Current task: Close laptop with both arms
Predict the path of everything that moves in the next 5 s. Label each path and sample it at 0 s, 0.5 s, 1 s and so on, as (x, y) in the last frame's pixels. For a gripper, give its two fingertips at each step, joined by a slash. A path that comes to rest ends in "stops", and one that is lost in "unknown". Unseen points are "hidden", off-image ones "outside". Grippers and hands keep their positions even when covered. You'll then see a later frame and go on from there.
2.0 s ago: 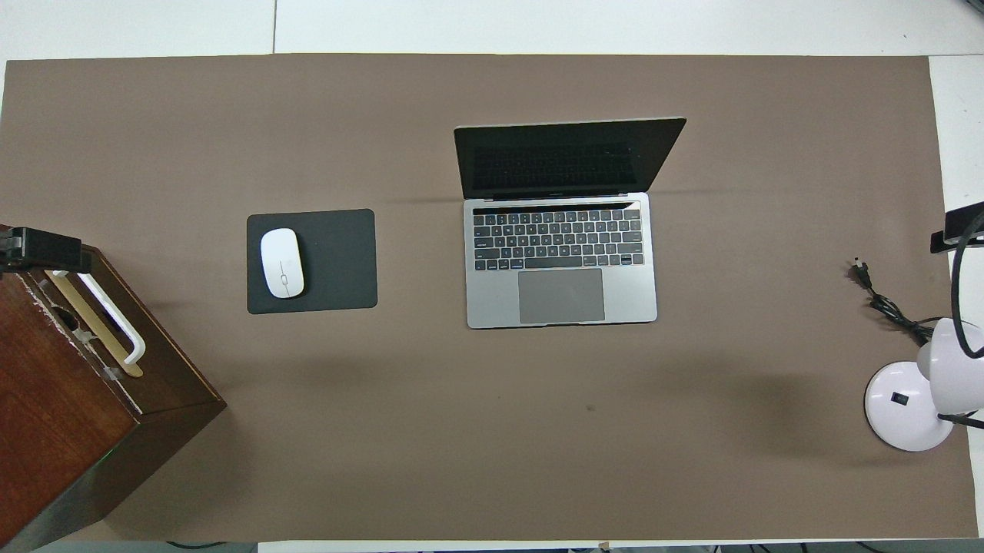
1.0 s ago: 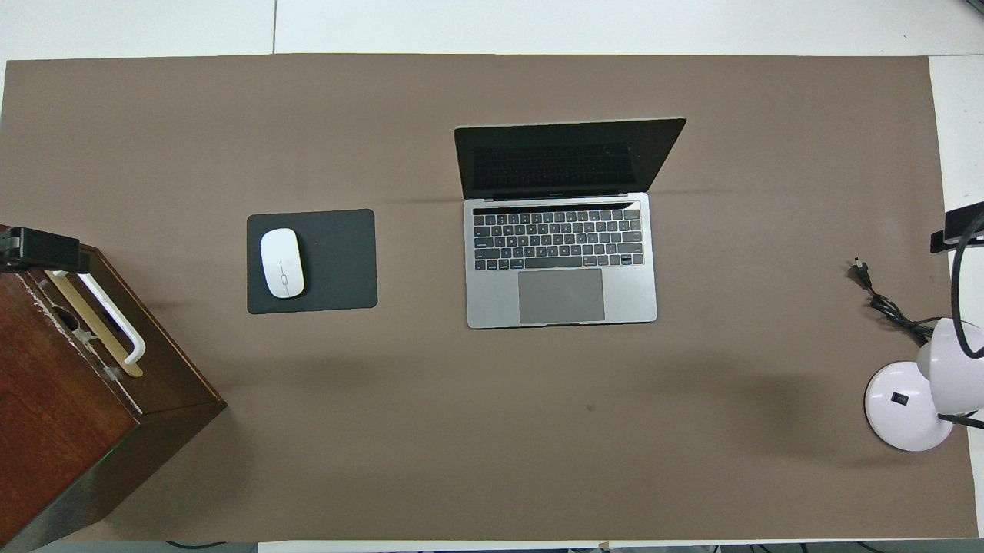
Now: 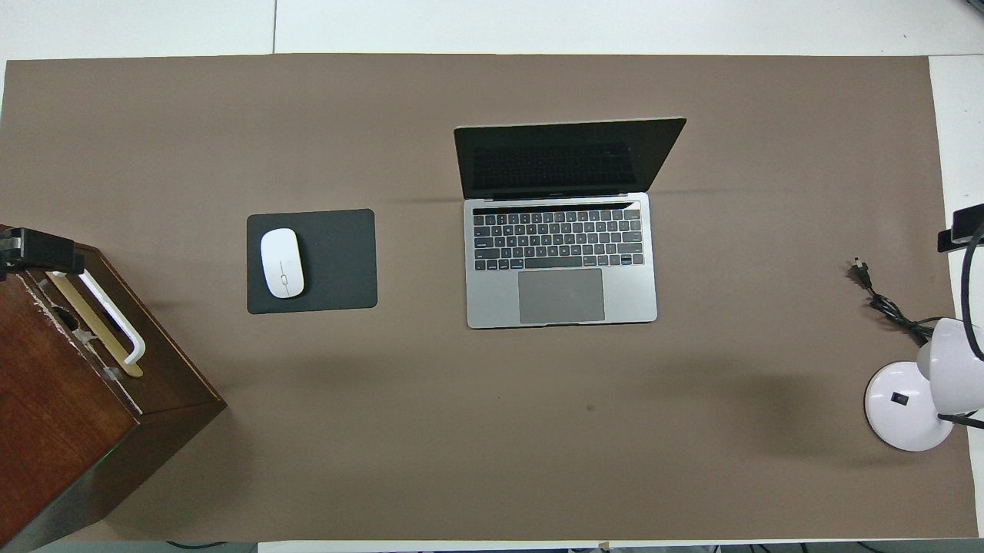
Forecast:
robot's left gripper: (79, 260)/(2, 267) (51, 264)/(47, 264) (58, 261)/(57, 261) (132, 274)/(131, 274) (232, 289)/(232, 289) (345, 301)/(344, 301) (438, 310)/(437, 310) (482, 315)/(482, 315) (506, 321)/(506, 321) stops
robot's right gripper: outside/(945, 242) outside/(954, 246) (982, 252)/(977, 252) outside outside outside (982, 9)/(982, 8) outside outside (654, 26)/(653, 26) (625, 44)/(624, 44)

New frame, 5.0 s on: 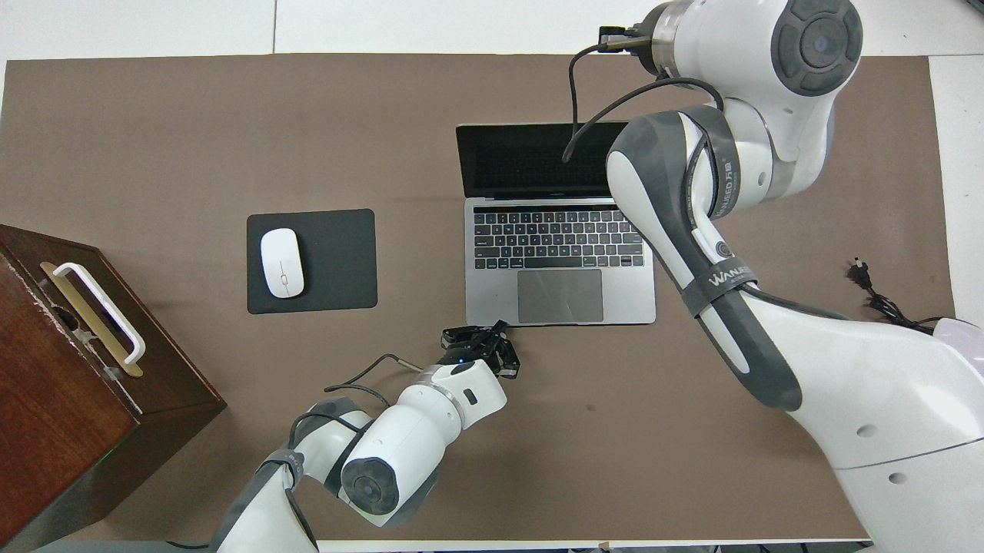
silver laptop: (564, 221) (564, 222) (563, 235) (563, 247) (563, 254) stops
robot's left gripper: (504, 322)/(504, 322) (496, 322)/(496, 322) (476, 305)/(476, 305) stops
robot's right gripper: (625, 45)/(624, 45) (605, 97)/(605, 97) (611, 142)/(611, 141) (620, 167)/(620, 167) (629, 193)/(629, 192) (634, 233)/(634, 233) (638, 257)/(637, 257) (639, 272)/(638, 272) (637, 280)/(637, 280) (639, 293)/(638, 293) (640, 303)/(640, 302)

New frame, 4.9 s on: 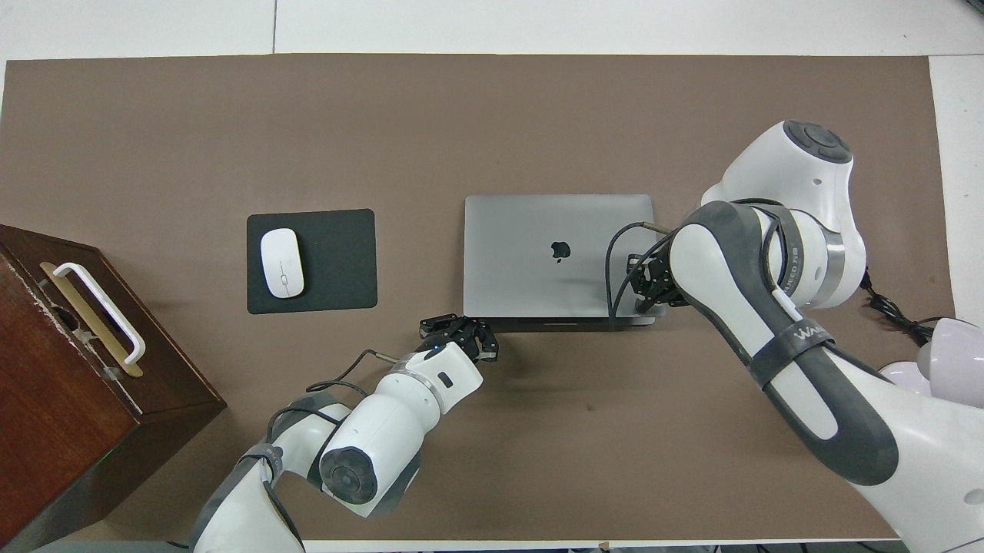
robot's left gripper: (484, 308)/(483, 308) (484, 308)/(483, 308) (484, 308)/(483, 308) (481, 305)/(481, 305) (461, 330)/(461, 329) (402, 348)/(402, 348) (307, 332)/(295, 330) (203, 294)/(128, 299) (106, 246)/(17, 260) (67, 219)/outside (103, 221)/(18, 231)
robot's right gripper: (640, 302)/(640, 302) (642, 284)/(641, 284) (738, 188)/(732, 186) (889, 151)/(878, 151) outside/(930, 154) outside/(921, 206) outside/(938, 228) outside/(911, 228) outside/(915, 235) outside/(915, 239) outside/(912, 242)

